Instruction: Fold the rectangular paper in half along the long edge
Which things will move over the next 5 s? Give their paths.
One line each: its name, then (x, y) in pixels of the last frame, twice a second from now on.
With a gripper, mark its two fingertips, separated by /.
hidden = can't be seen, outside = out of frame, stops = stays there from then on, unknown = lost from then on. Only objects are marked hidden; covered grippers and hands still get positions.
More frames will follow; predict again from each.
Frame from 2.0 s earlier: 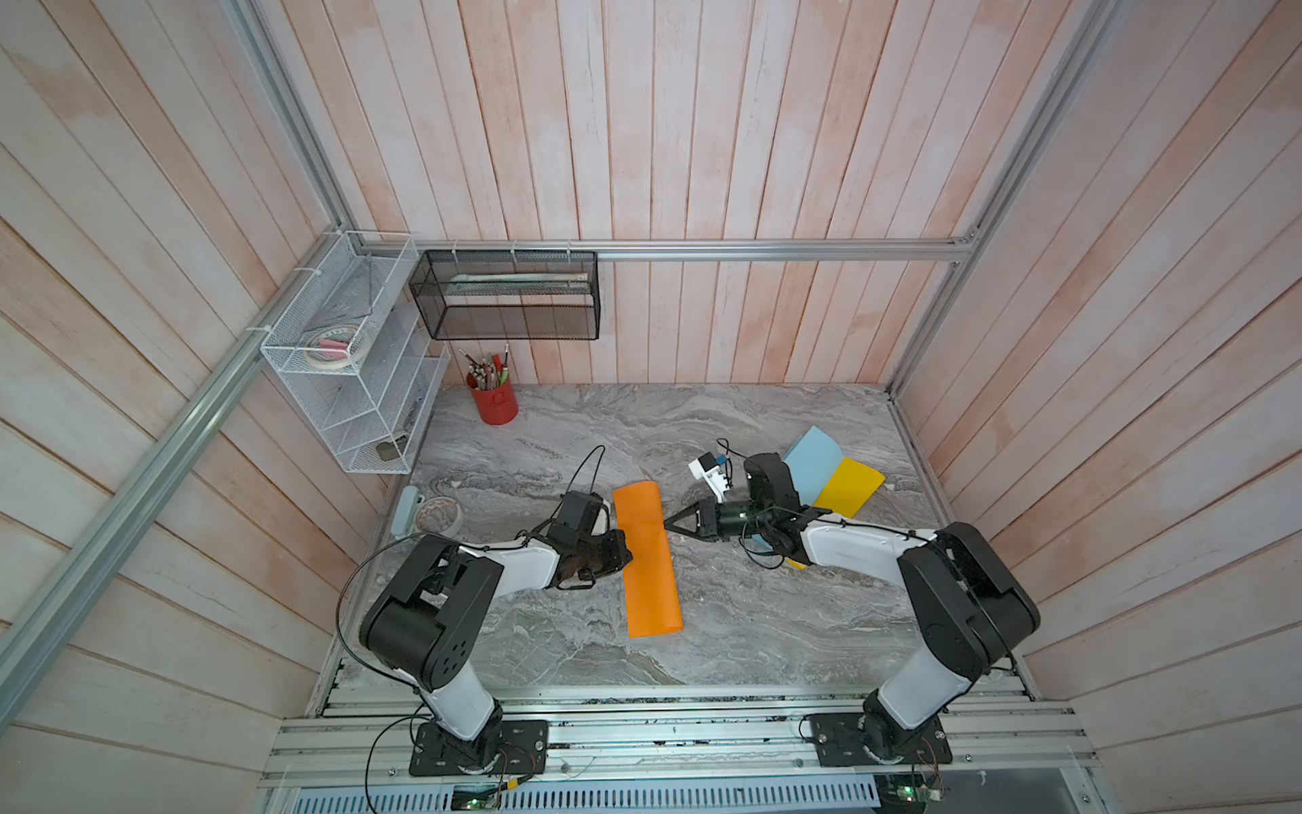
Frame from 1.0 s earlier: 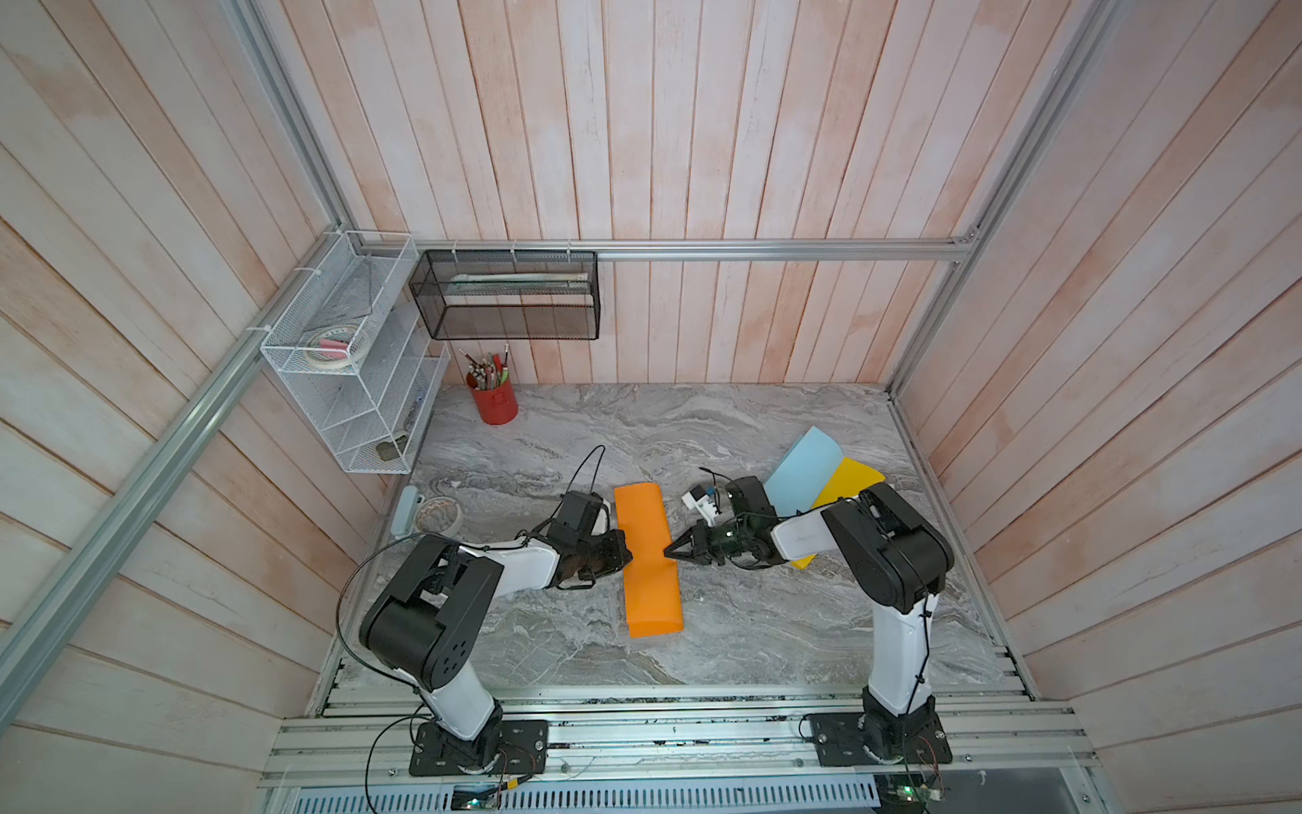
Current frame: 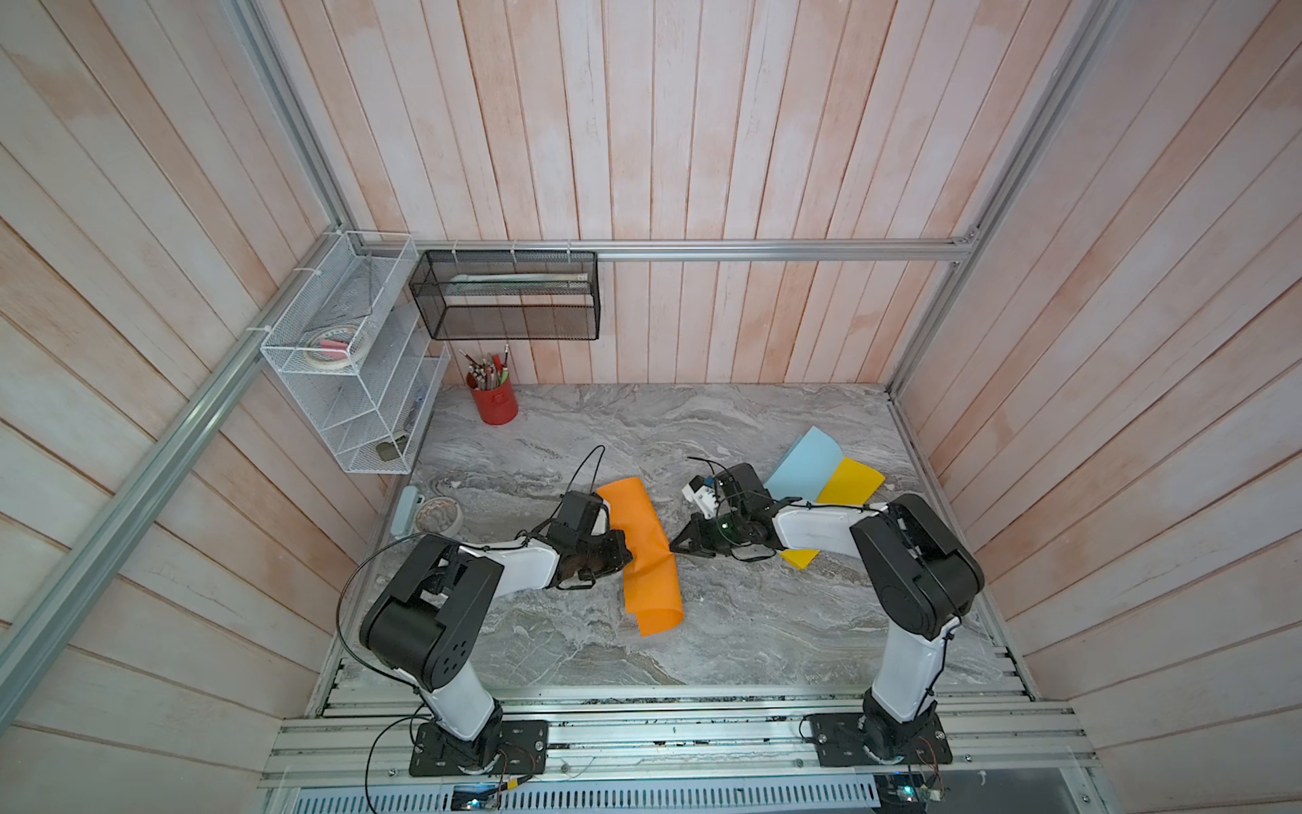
robot's right gripper: (670, 548)/(670, 548) (655, 544)/(655, 544) (697, 543)/(697, 543) (659, 537)/(659, 537) (700, 568)/(700, 568) (668, 558)/(668, 558) (704, 584)/(704, 584) (676, 584)/(676, 584) (696, 603)/(696, 603) (689, 616)/(689, 616) (685, 594)/(685, 594)

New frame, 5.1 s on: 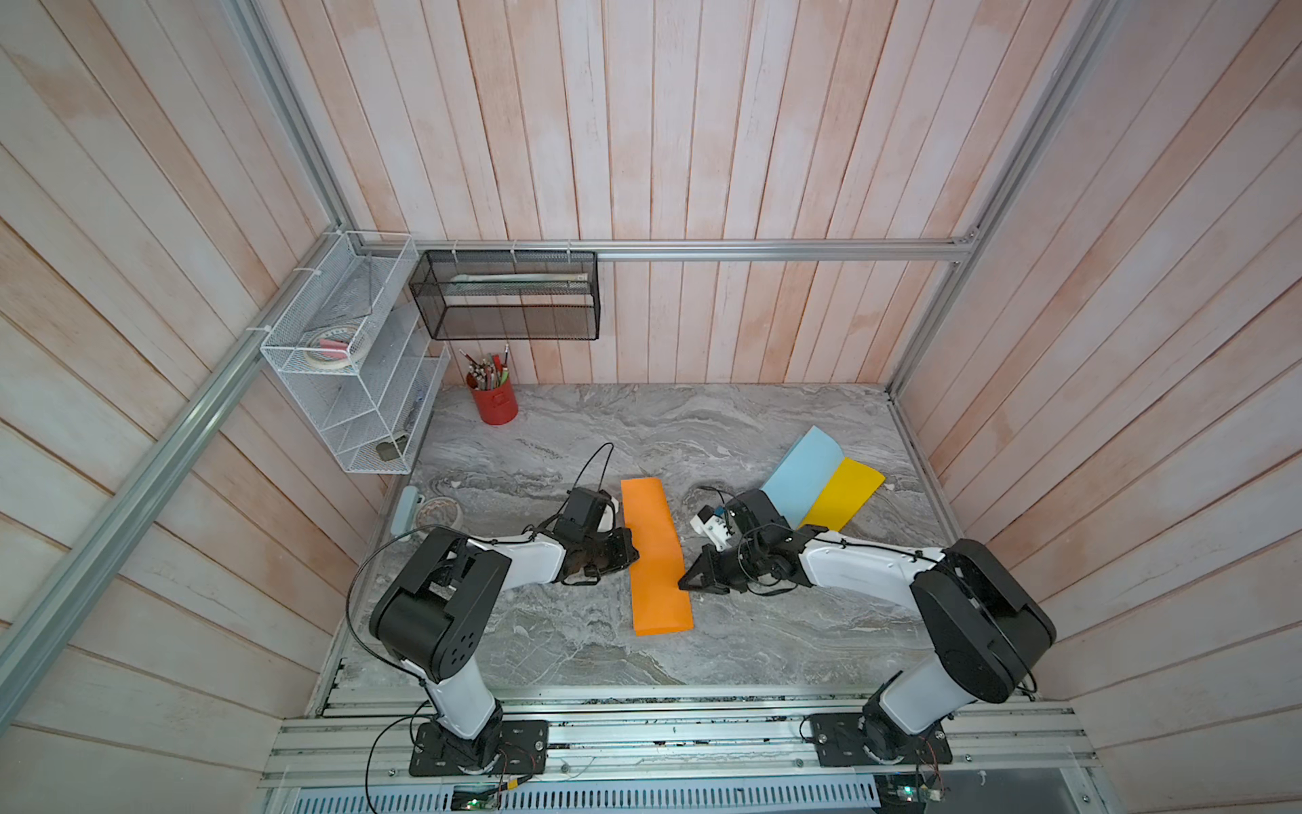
robot's left gripper: (637, 556)/(637, 556) (637, 556)/(637, 556) (641, 556)/(641, 556) (643, 555)/(644, 555) (643, 555)/(643, 555) (643, 555)/(643, 555) (643, 555)/(643, 555) (643, 555)/(644, 555) (644, 555)/(644, 555) (639, 517)/(639, 517) (643, 533)/(643, 533)
robot's right gripper: (680, 586)/(680, 586) (697, 625)/(697, 625) (672, 524)/(672, 524) (677, 529)/(677, 529) (692, 529)/(692, 529) (671, 524)/(671, 524) (698, 531)/(698, 531) (669, 516)/(669, 516) stops

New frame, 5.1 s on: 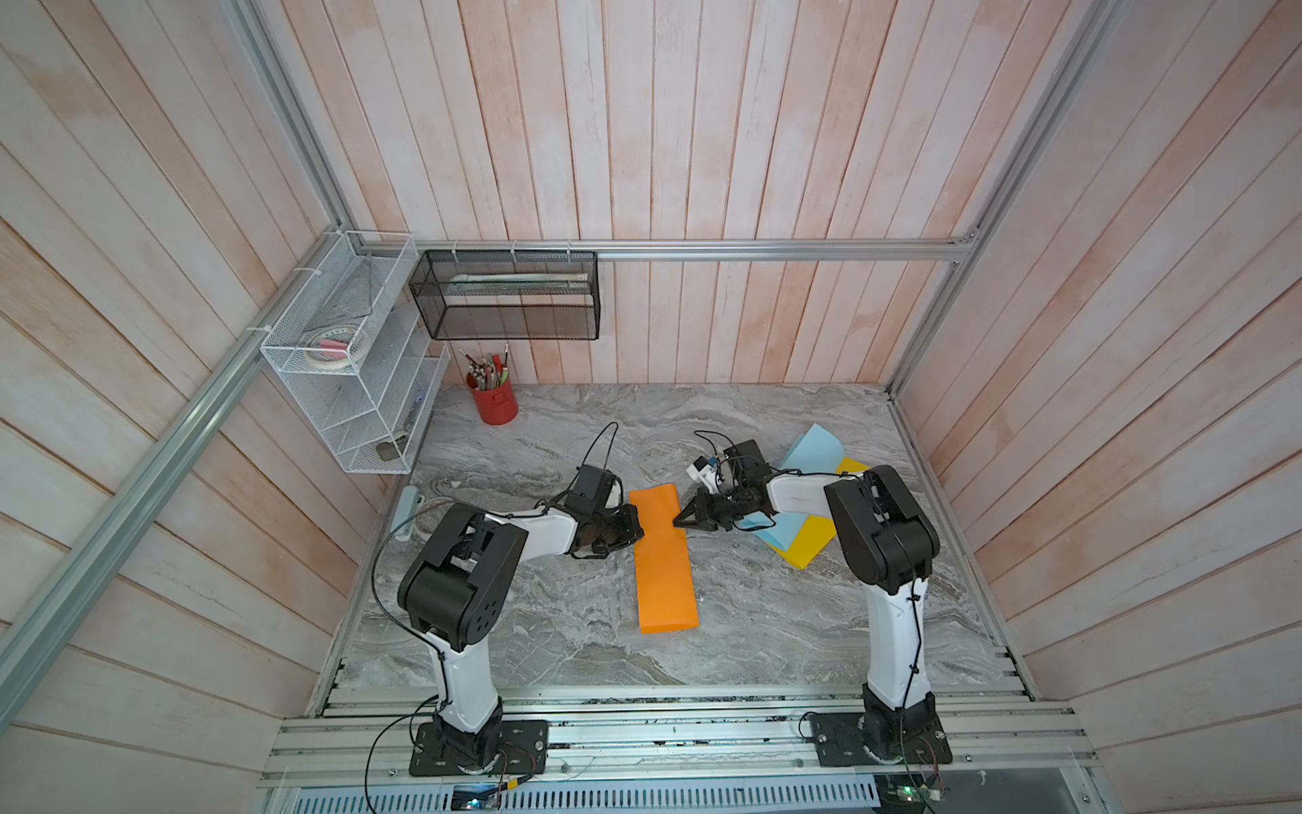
robot's right gripper: (674, 524)/(674, 524) (685, 521)/(685, 521) (683, 508)/(683, 508) (678, 516)/(678, 516) (692, 508)/(692, 508) (681, 504)/(681, 504) (695, 491)/(695, 491) (676, 495)/(676, 495) (702, 484)/(702, 484) (669, 494)/(669, 494) (694, 503)/(694, 503)

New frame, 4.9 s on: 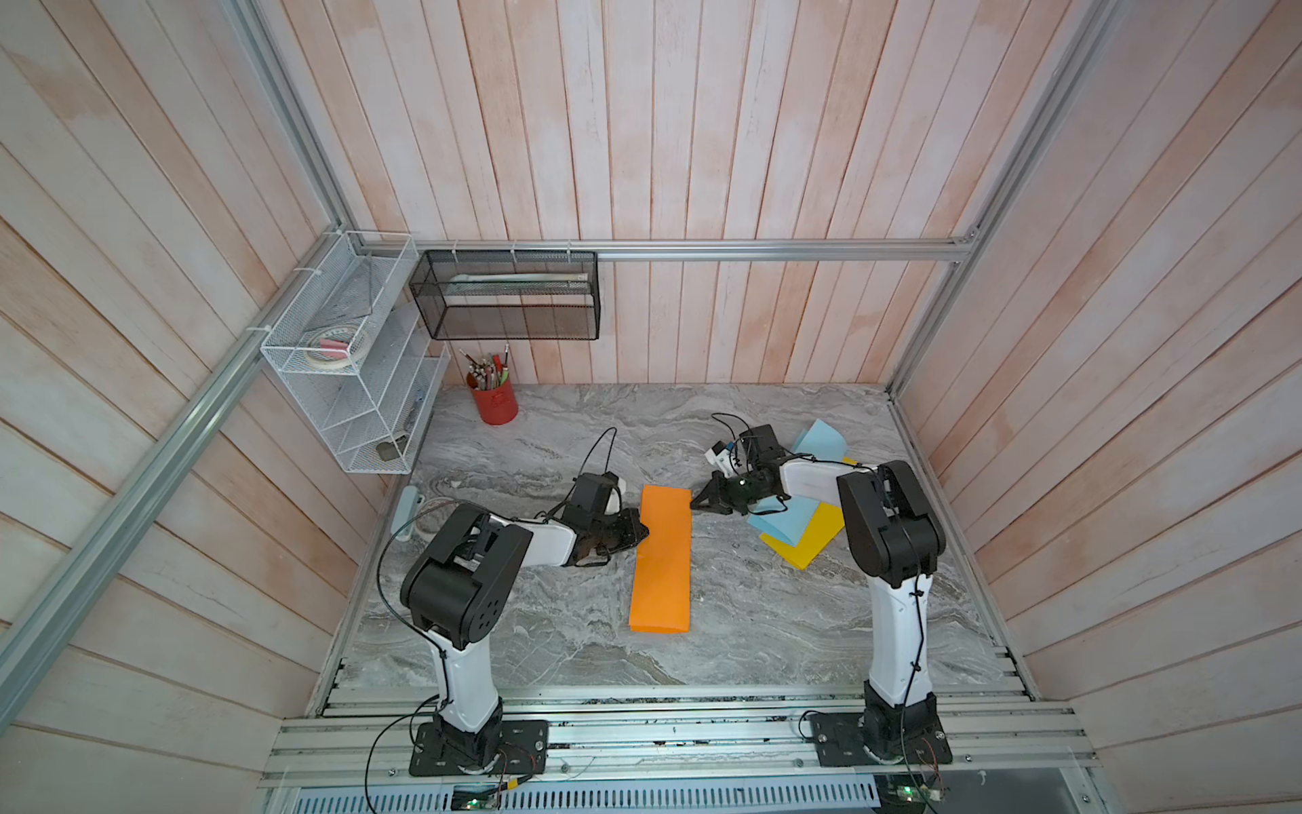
orange paper sheet: (661, 560) (661, 560) (661, 560) (661, 560) (661, 560) (661, 560) (661, 560) (659, 560) (659, 560) (665, 557) (687, 546)
robot's right gripper: (691, 506)/(691, 506) (669, 549)/(669, 549) (690, 626)/(690, 626) (680, 587)/(680, 587) (686, 618)/(686, 618) (702, 620)/(707, 621) (676, 612)/(684, 614) (677, 610)/(677, 610) (675, 592)/(681, 594) (679, 553)/(682, 554) (681, 550)/(681, 550)

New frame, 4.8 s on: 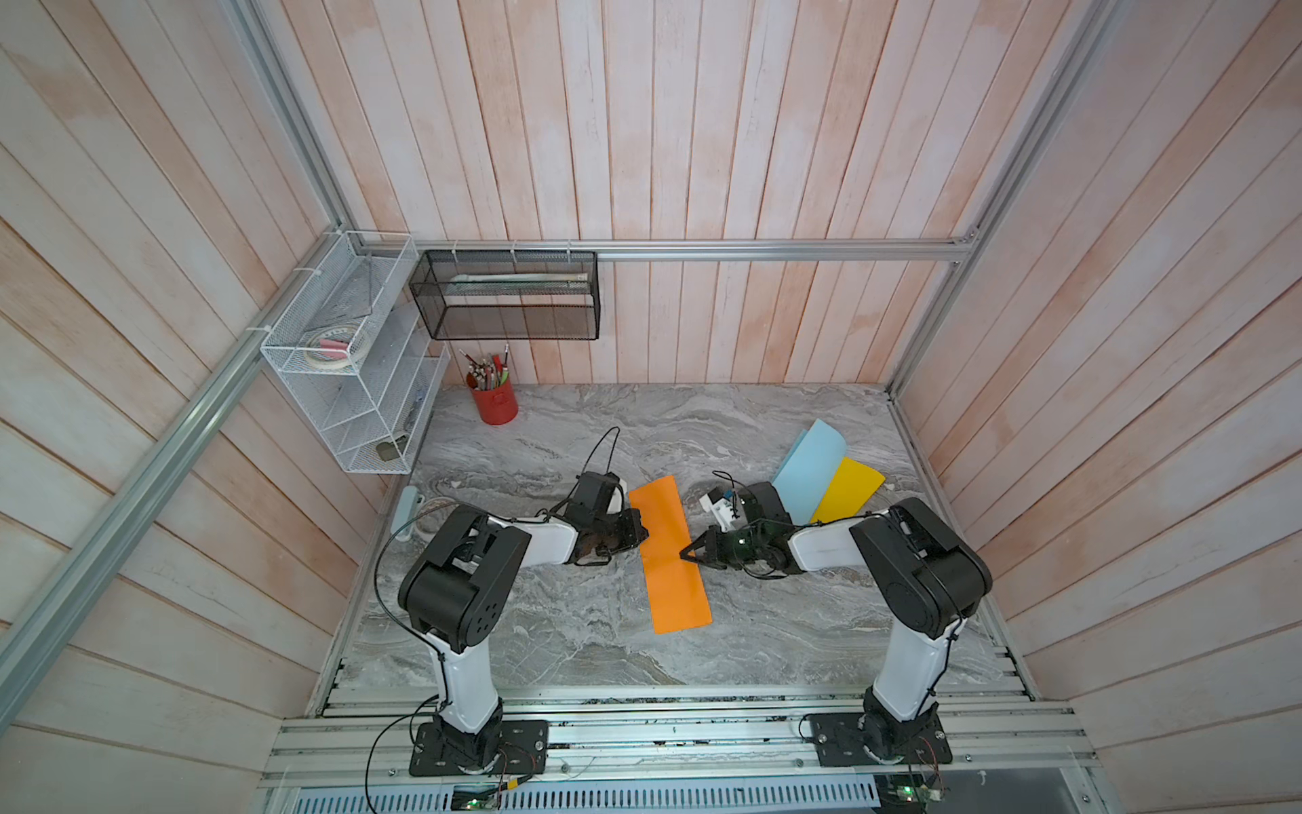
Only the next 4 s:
orange paper sheet: (669, 556) (713, 531) (757, 507) (783, 492) stops
robot's left gripper: (646, 534)/(646, 534) (616, 451)/(650, 442) (609, 479)/(643, 469) (523, 476)/(566, 454) (464, 515)/(516, 500) (457, 510)/(507, 498) (465, 494)/(515, 485) stops
robot's right gripper: (682, 555)/(682, 555) (713, 484)/(713, 484) (791, 477)/(792, 478) (823, 475)/(834, 491) (858, 477)/(896, 497) (855, 507)/(901, 522) (845, 511)/(892, 520) (842, 487)/(891, 495) (832, 492)/(880, 495)

